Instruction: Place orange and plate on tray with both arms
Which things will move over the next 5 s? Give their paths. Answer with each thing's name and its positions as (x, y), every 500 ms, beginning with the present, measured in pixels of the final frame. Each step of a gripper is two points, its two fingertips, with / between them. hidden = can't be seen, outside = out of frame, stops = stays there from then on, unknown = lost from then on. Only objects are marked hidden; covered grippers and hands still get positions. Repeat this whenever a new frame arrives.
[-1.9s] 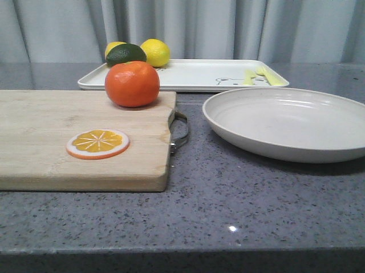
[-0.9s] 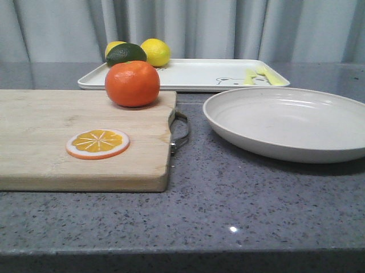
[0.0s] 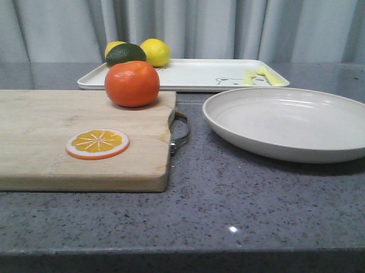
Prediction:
whole orange: (132, 84) (132, 84) (132, 84) (132, 84) (132, 84) (132, 84) (132, 84) (132, 84) (132, 84) (196, 48) (279, 94)
robot's left gripper: outside outside outside outside outside (91, 16)/(135, 5) (113, 68)/(154, 61) (115, 87)/(156, 80) (124, 86)/(156, 79) (184, 56)/(219, 44) (264, 94)/(308, 88)

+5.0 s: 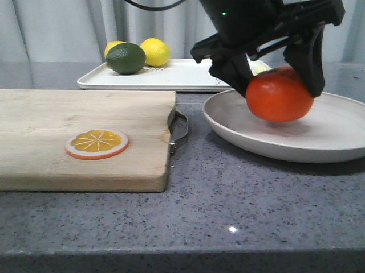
whole orange: (279, 94) (280, 99) (280, 104) (281, 106) (281, 106) (281, 106) (281, 106) (281, 106) (281, 106) (282, 106) (265, 103)
round white plate: (298, 124) (298, 124) (298, 124) (298, 124) (298, 124) (298, 124) (298, 124) (298, 124) (298, 124) (299, 125) (281, 120)
robot's left gripper: (264, 94)/(308, 88) (262, 107)/(308, 101) (272, 73)/(327, 61) (285, 15)/(309, 7) outside outside outside outside stops
robot's right gripper: outside outside outside outside outside outside outside outside (360, 104)/outside (360, 116)/outside (349, 104)/(353, 105)

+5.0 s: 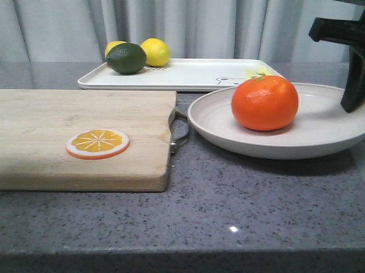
whole orange: (265, 103) (215, 47) (186, 42) (180, 46) (181, 55) (176, 61) stops
round white plate: (281, 120) (242, 58) (205, 52) (196, 54) (196, 62) (192, 68) stops
robot's right gripper: (349, 104)/(353, 105) (305, 45)/(308, 46) (251, 37)/(253, 38) (234, 56)/(236, 57) (239, 67)/(241, 68) (234, 65)/(242, 70) (249, 46)/(259, 50) (269, 2)/(269, 2) outside outside outside

